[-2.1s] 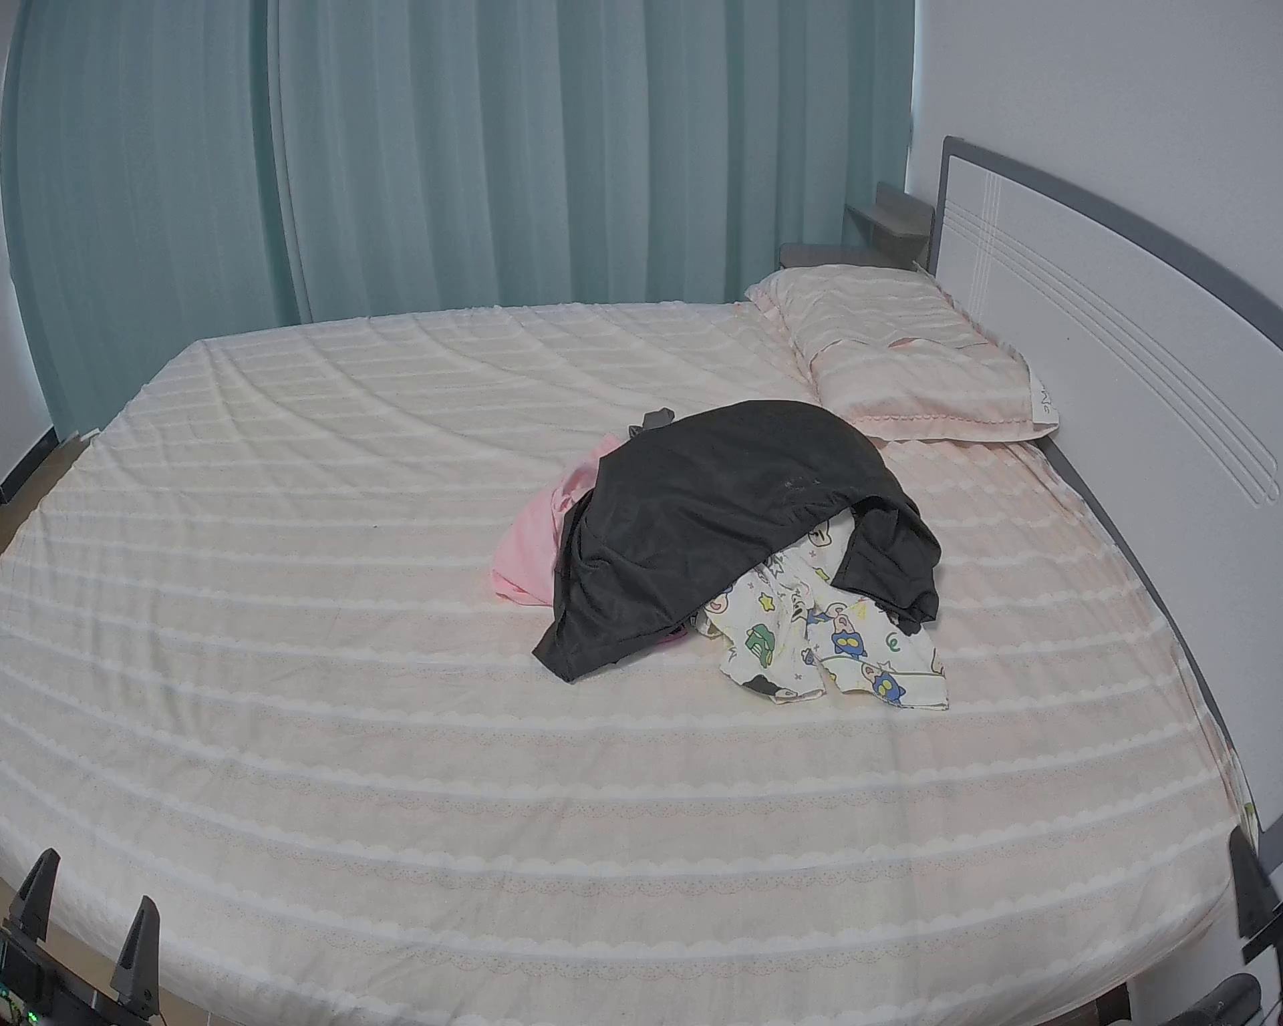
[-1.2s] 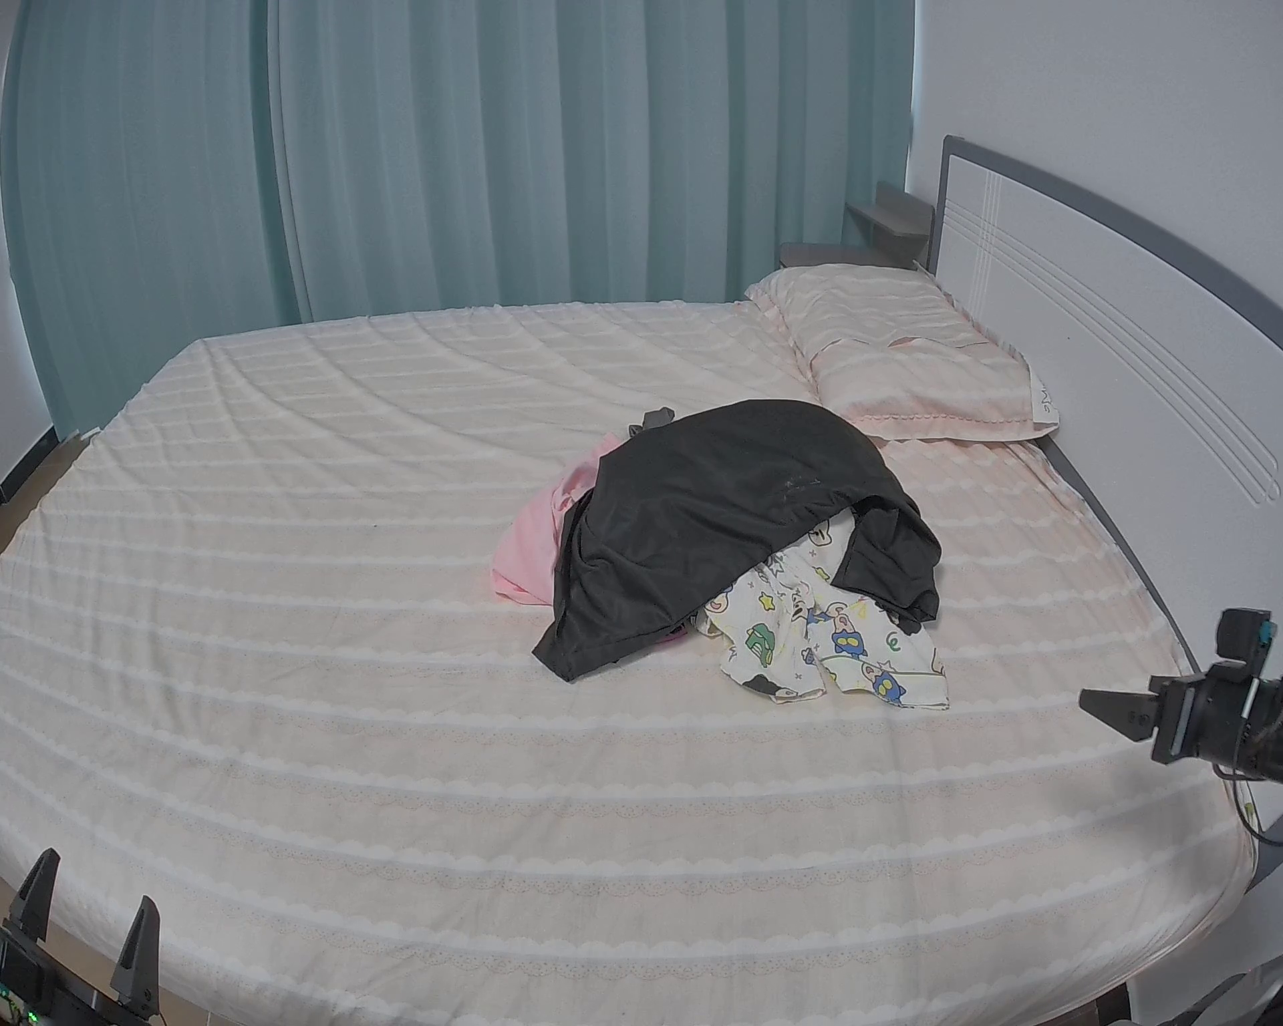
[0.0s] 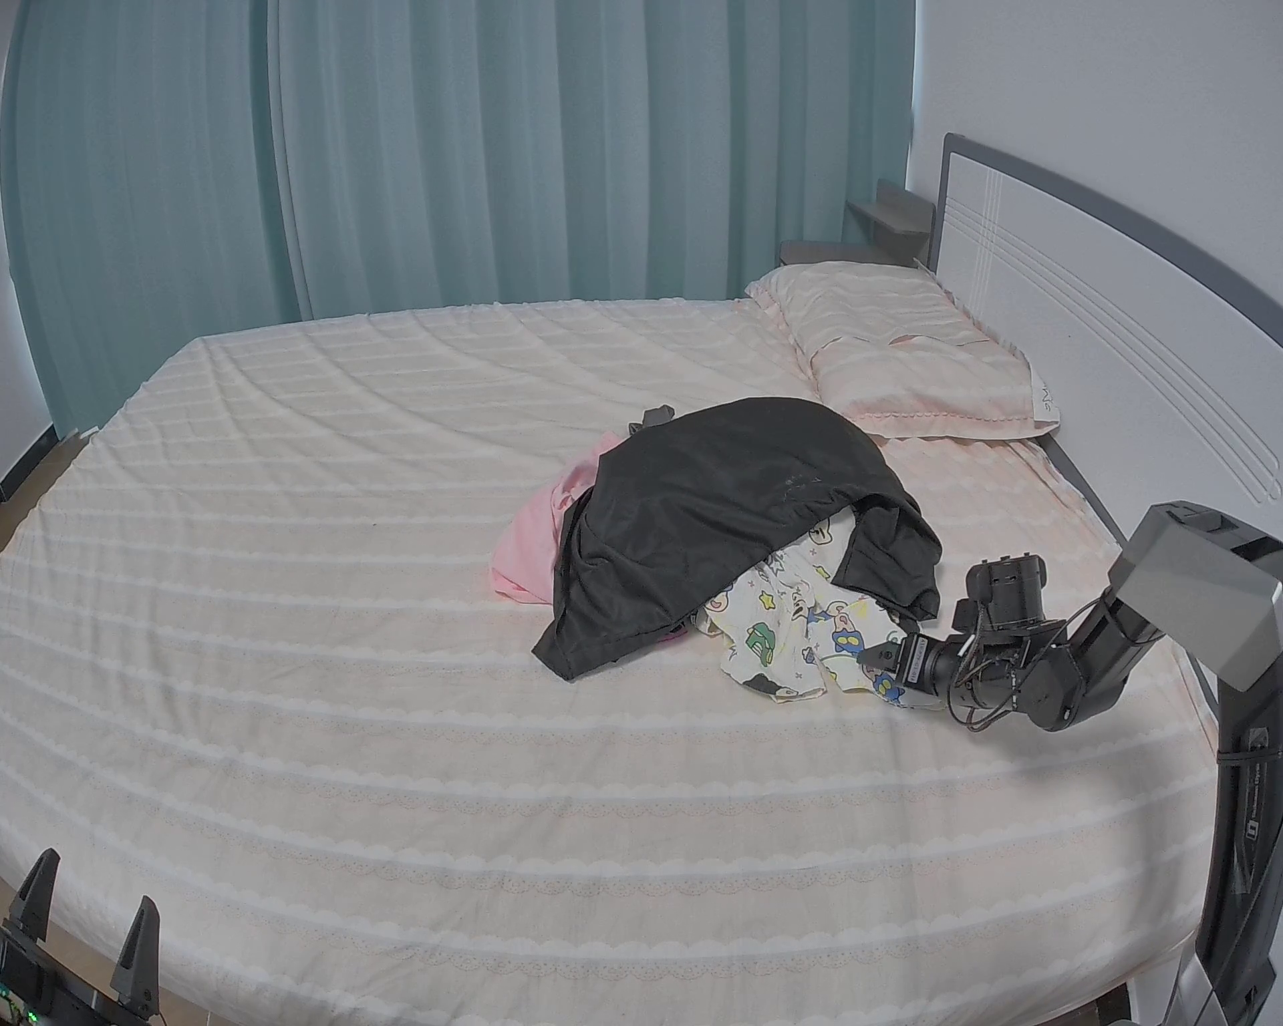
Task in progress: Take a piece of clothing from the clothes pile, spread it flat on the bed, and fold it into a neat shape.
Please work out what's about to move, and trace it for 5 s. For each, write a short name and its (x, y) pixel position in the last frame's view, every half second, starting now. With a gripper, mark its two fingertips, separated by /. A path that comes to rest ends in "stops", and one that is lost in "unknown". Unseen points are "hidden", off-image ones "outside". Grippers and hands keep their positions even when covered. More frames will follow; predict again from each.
white cartoon-print shirt: (806, 597) (806, 597) (808, 601) (812, 607) (816, 613) (820, 619) (824, 623) (828, 628) (842, 637) (861, 642) (870, 640)
robot's left gripper: (56, 853)/(147, 899) (56, 853)/(147, 899) (56, 853)/(147, 899) (56, 853)/(147, 899) (56, 853)/(147, 899) (56, 853)/(147, 899) (56, 853)/(147, 899) (56, 853)/(147, 899) (55, 850)/(149, 901) outside/(58, 820) (143, 690)/(238, 773)
robot's right gripper: (863, 657)/(929, 679) (848, 665)/(885, 678) (880, 684)/(884, 686) (927, 747)/(932, 747) (911, 731)/(983, 736) (892, 715)/(957, 739) (891, 732)/(903, 735) (915, 734)/(919, 735) (956, 750)/(960, 750) (1004, 703)/(1006, 702) (1020, 640)/(1022, 639)

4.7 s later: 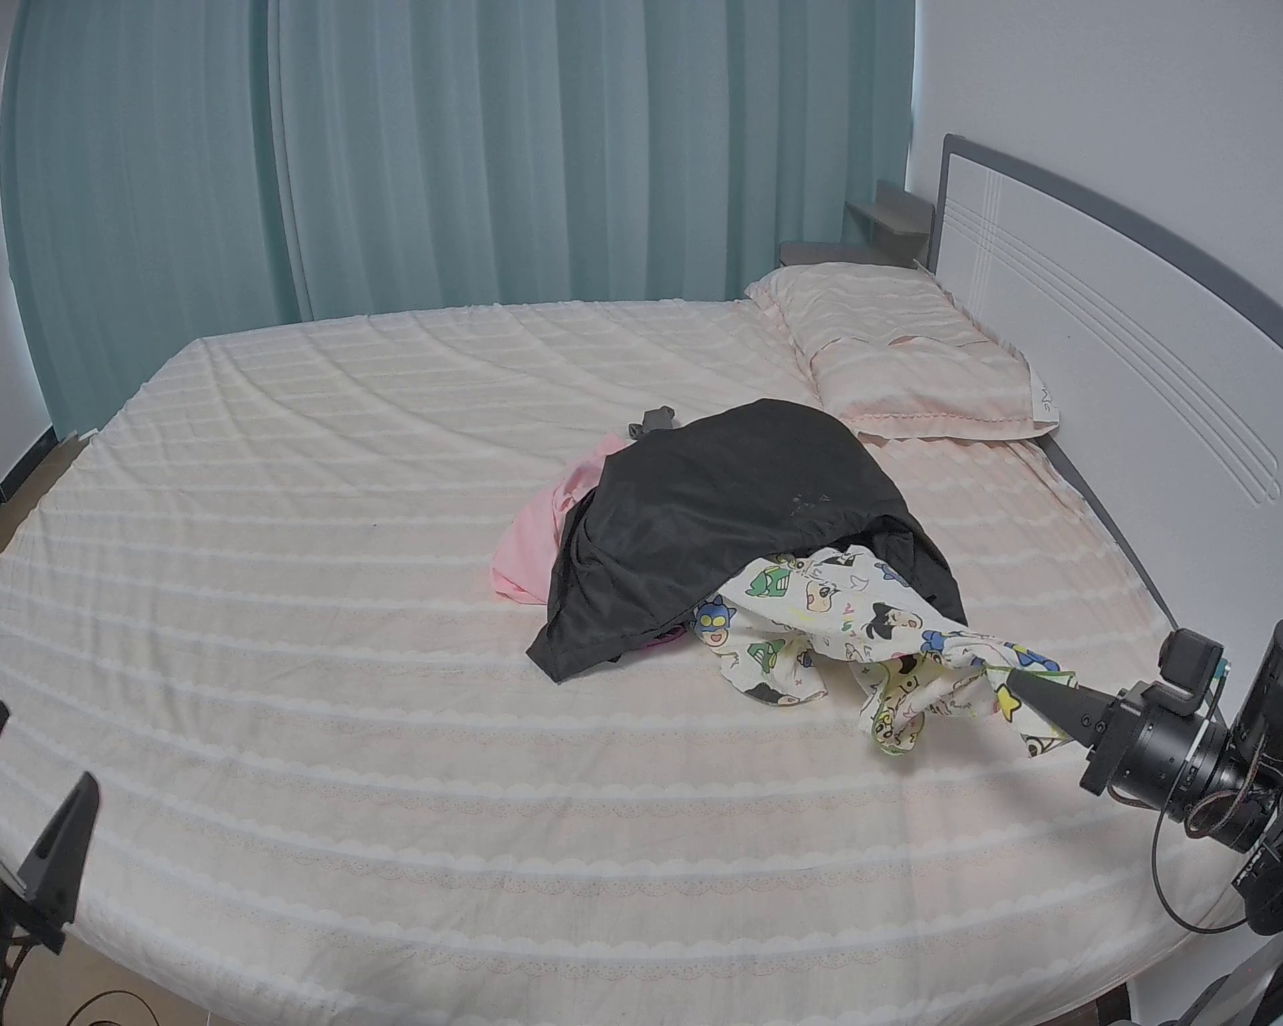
white cartoon-print shirt: (868, 643) (872, 637) (870, 637) (868, 637) (868, 637) (888, 656) (885, 671) (888, 666) (911, 629) (907, 608) (889, 617)
robot's left gripper: (2, 708)/(83, 777) (239, 656)/(344, 730) (524, 631)/(658, 667) (663, 628)/(802, 654) (700, 606)/(838, 619) (700, 591)/(832, 588) (678, 670)/(814, 684) (724, 659)/(869, 677) (706, 628)/(839, 634) (675, 689)/(790, 682) (675, 765)/(767, 758)
robot's right gripper: (1014, 677)/(1016, 677) (1015, 629)/(1017, 628) (978, 595)/(980, 594) (974, 602)/(976, 601) (972, 601)/(974, 600) (1015, 605)/(1015, 603) (1034, 579)/(1034, 578) (994, 595)/(995, 593) (1042, 478)/(1041, 477) (1005, 349)/(1006, 351) (971, 363)/(973, 365)

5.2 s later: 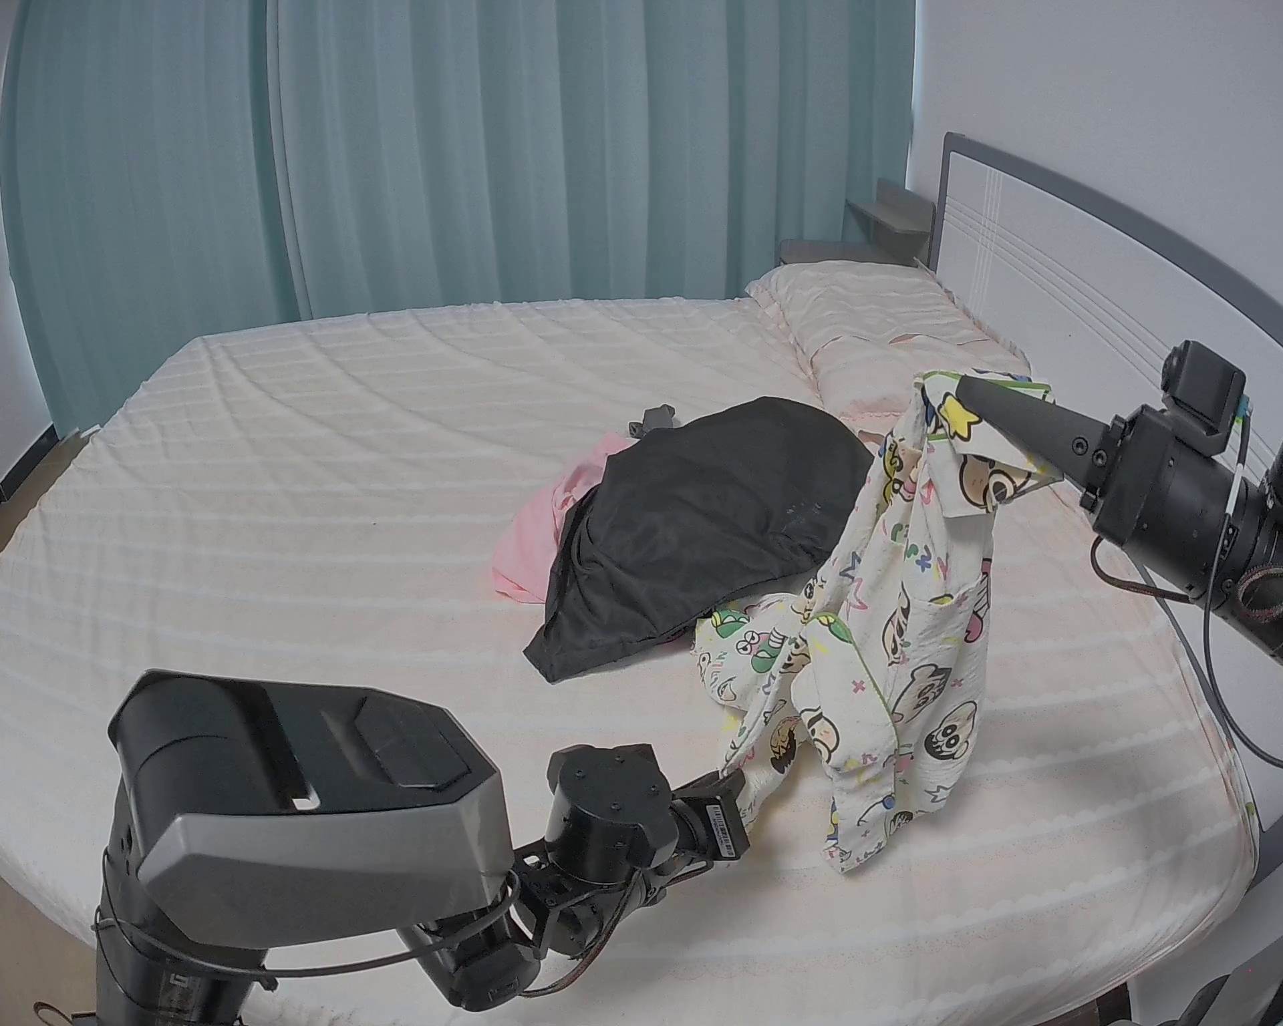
white cartoon-print shirt: (884, 623) (876, 661) (812, 683) (740, 583) (727, 627) (715, 671) (707, 689) (706, 683) (713, 684) (726, 686) (737, 688)
robot's left gripper: (713, 775)/(734, 773) (694, 749)/(699, 748) (570, 611)/(575, 608) (427, 417)/(432, 414) (412, 627)/(417, 625) (395, 656)/(400, 655) (388, 662)/(393, 660) (390, 669)/(395, 668) (367, 651)/(373, 650) (353, 637)/(358, 636) (351, 636)/(356, 635)
robot's right gripper: (964, 384)/(966, 385) (972, 444)/(974, 445) (974, 518)/(977, 519) (998, 399)/(1001, 402) (955, 577)/(959, 579) (950, 604)/(955, 606) (959, 596)/(964, 598) (960, 595)/(964, 597) (966, 584)/(970, 586) (973, 572)/(977, 574) (978, 564)/(982, 566)

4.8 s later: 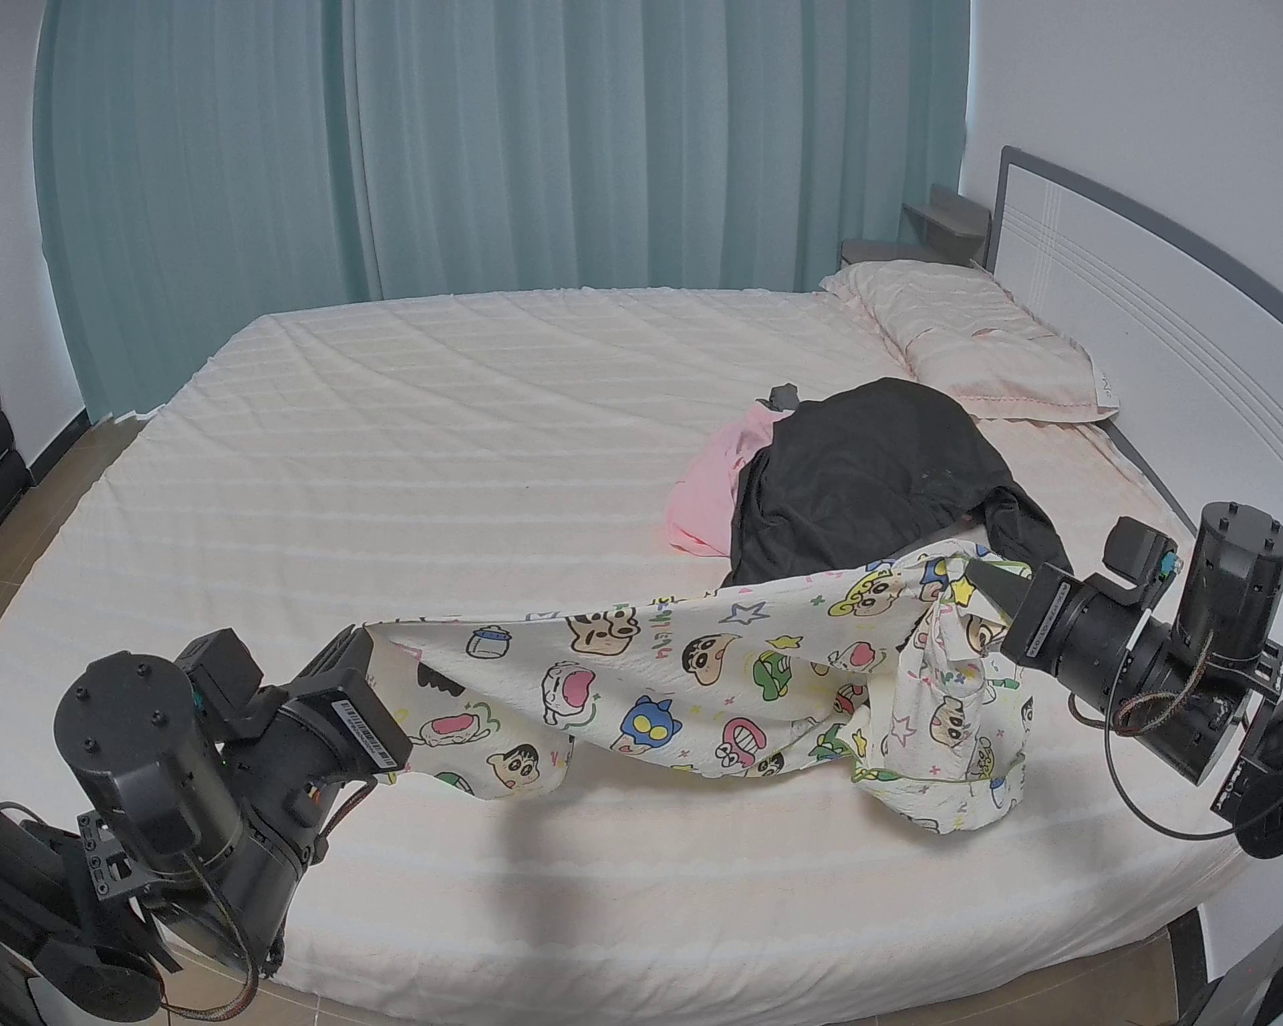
white cartoon-print shirt: (734, 687) (741, 689) (745, 691) (747, 695) (740, 681) (730, 664) (727, 650) (877, 679) (990, 687) (973, 672) (884, 665)
robot's left gripper: (352, 636)/(357, 635) (351, 635)/(356, 634) (351, 635)/(356, 634) (352, 636)/(357, 635) (356, 637)/(361, 636) (351, 622)/(356, 620) (316, 596)/(322, 595) (217, 475)/(222, 472) (272, 490)/(277, 488) (452, 663)/(458, 662) (566, 771)/(572, 772)
robot's right gripper: (978, 565)/(982, 567) (979, 561)/(983, 563) (980, 551)/(984, 553) (981, 550)/(985, 552) (976, 555)/(980, 557) (999, 534)/(1003, 537) (1069, 526)/(1071, 528) (1227, 402)/(1225, 405) (1192, 345)/(1191, 349) (1069, 325)/(1070, 329) (991, 328)/(993, 332)

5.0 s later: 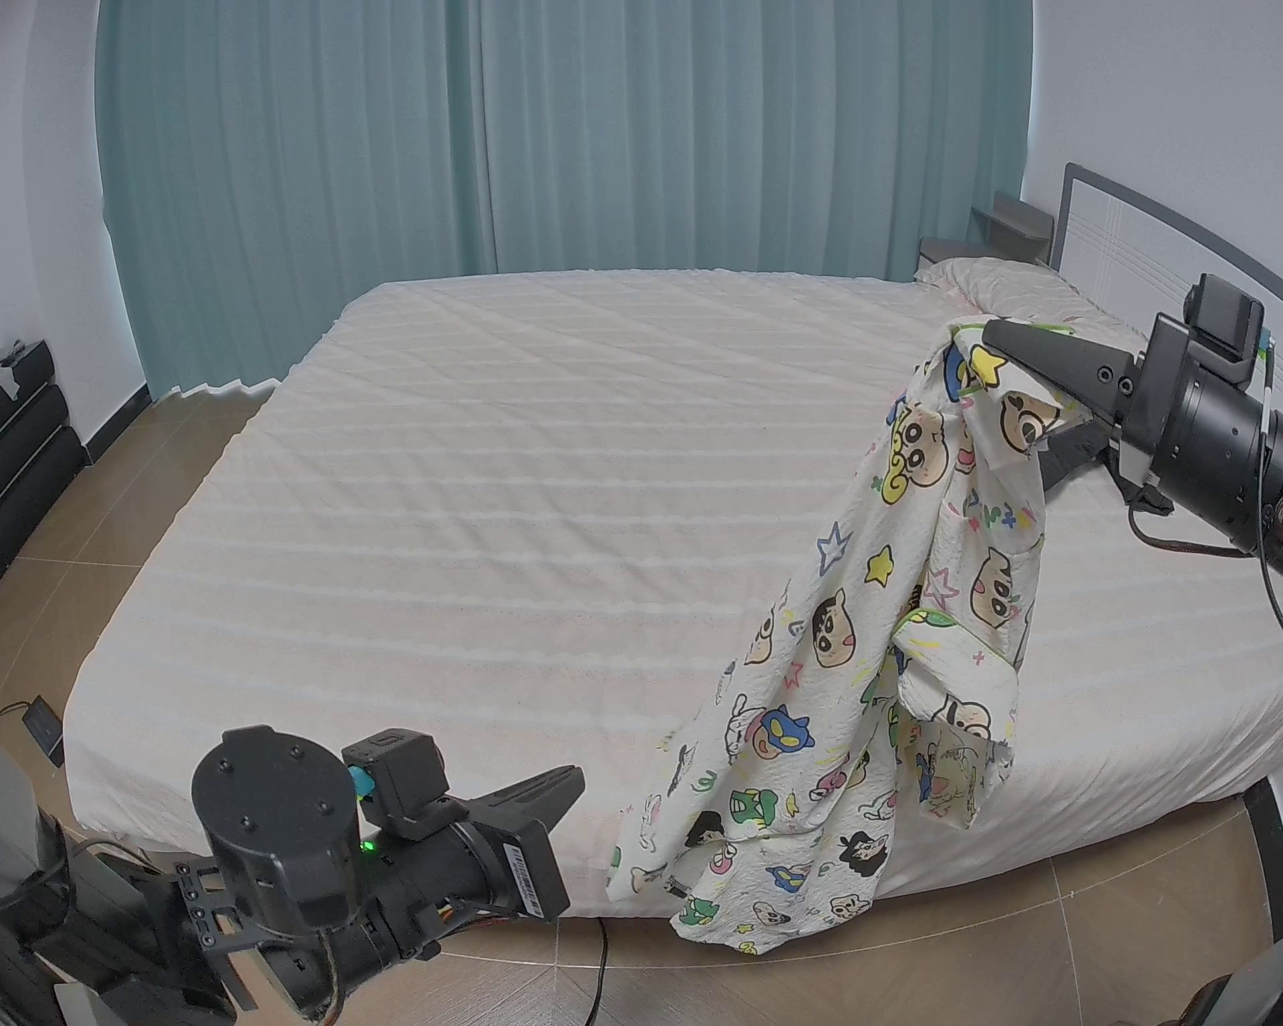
white cartoon-print shirt: (884, 665) (874, 675) (868, 675) (849, 669) (830, 663) (777, 619) (724, 575) (712, 587) (721, 603) (727, 623) (721, 664)
robot's left gripper: (566, 771)/(572, 772) (550, 744)/(643, 756) (609, 776)/(703, 795) (651, 752)/(745, 771) (671, 762)/(675, 762) (574, 596)/(578, 595) (471, 467)/(476, 464) (458, 443)/(463, 441) (475, 432)/(480, 430) (514, 464)/(518, 463) (530, 523)/(535, 522)
robot's right gripper: (991, 328)/(993, 332) (973, 340)/(976, 344) (961, 343)/(964, 347) (911, 312)/(914, 317) (912, 308)/(916, 313) (951, 324)/(954, 328) (966, 298)/(970, 302) (956, 334)/(961, 337) (967, 336)/(972, 339) (951, 361)/(955, 364) (915, 440)/(919, 442)

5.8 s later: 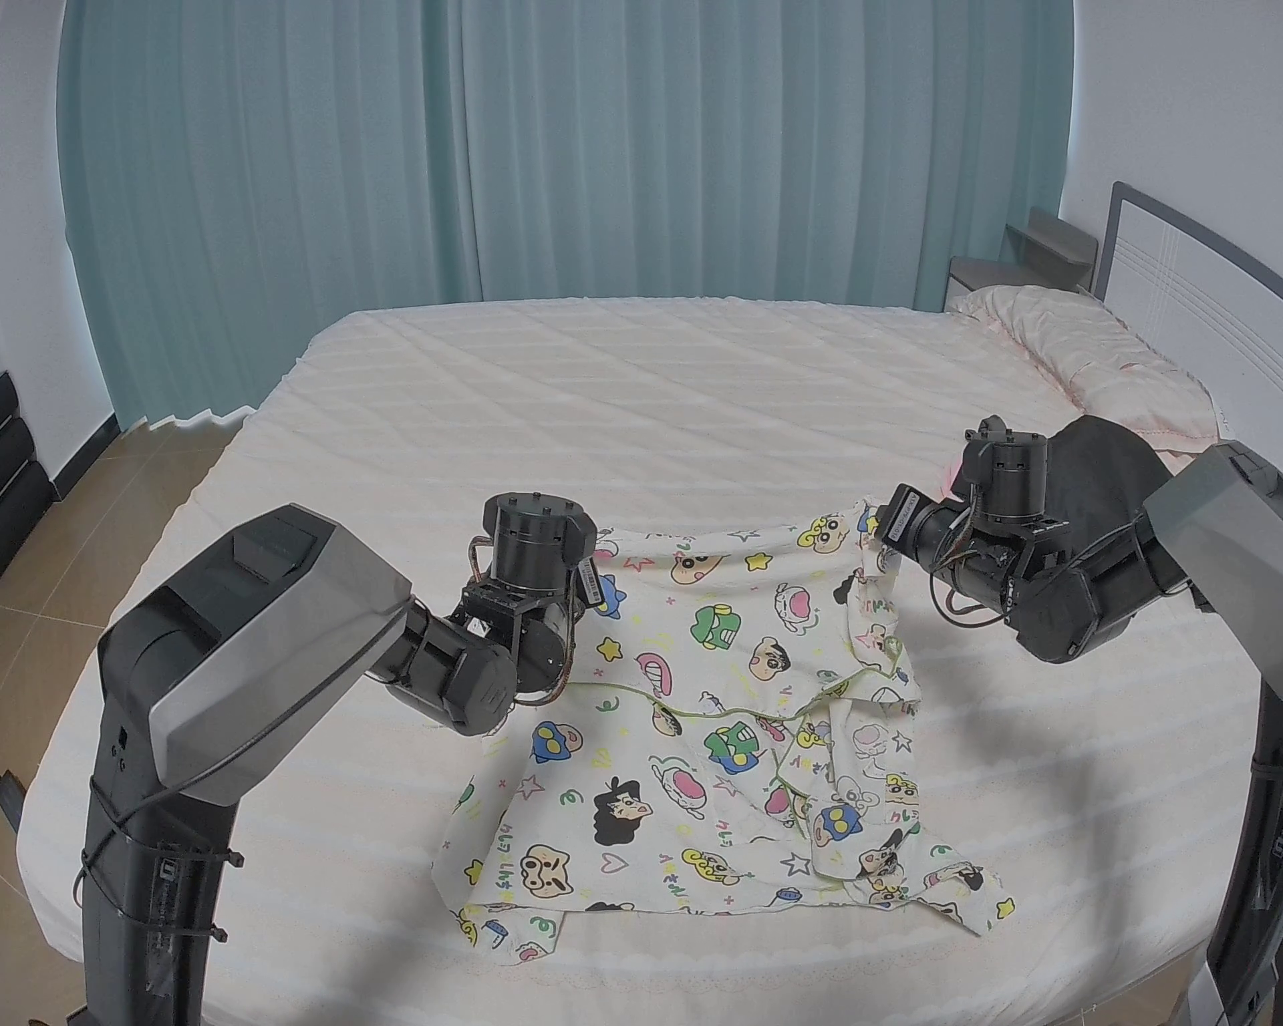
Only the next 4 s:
robot's left gripper: (529, 564)/(550, 559) (434, 559)/(517, 526) (390, 559)/(470, 517) (382, 650)/(460, 593) (397, 708)/(475, 644) (397, 703)/(474, 637) (398, 708)/(475, 643) (413, 728)/(493, 667) (417, 741)/(498, 682)
robot's right gripper: (885, 513)/(894, 519) (885, 479)/(938, 536) (933, 509)/(981, 568) (952, 680)/(1003, 721) (891, 731)/(944, 765) (874, 733)/(907, 757) (952, 684)/(953, 686) (1018, 599)/(1019, 602) (1029, 596)/(1031, 599)

